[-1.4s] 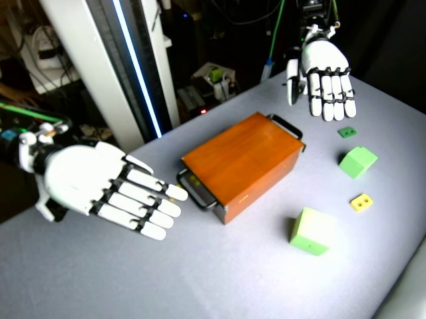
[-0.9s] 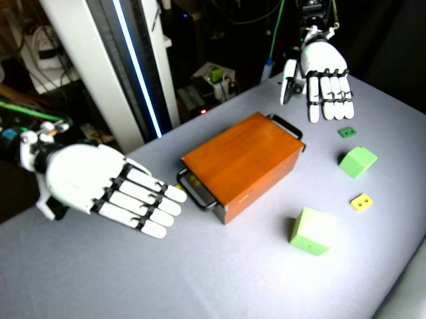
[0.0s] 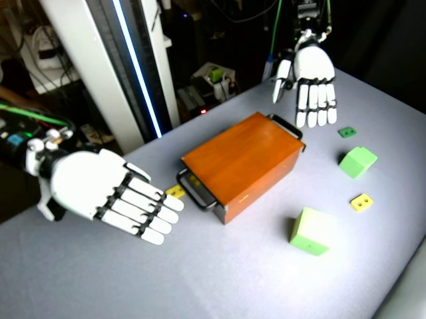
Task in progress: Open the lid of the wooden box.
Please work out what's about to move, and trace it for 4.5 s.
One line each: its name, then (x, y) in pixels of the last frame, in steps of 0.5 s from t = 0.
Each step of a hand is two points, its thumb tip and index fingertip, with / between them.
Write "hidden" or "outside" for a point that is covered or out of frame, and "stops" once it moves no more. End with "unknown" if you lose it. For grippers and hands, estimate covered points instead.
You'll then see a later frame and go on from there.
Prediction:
wooden box lid with black handles: (242, 159) (242, 159) (242, 159) (242, 159) (242, 159) (242, 158) (244, 156) (250, 156) (297, 181) (293, 208)
left robot hand: (150, 181)/(182, 207) (155, 179)/(188, 204) (160, 180)/(193, 205) (164, 179)/(195, 204) (162, 180)/(196, 205) (162, 181)/(195, 206) (163, 179)/(196, 205) (166, 173)/(202, 191) (169, 180)/(204, 204) (170, 177)/(205, 197)
right robot hand: (274, 102)/(300, 126) (270, 104)/(294, 128) (267, 106)/(290, 131) (264, 109)/(288, 130) (268, 111)/(288, 129) (271, 114)/(288, 128) (273, 110)/(290, 124) (276, 99)/(298, 120) (295, 110)/(326, 117) (295, 109)/(333, 112)

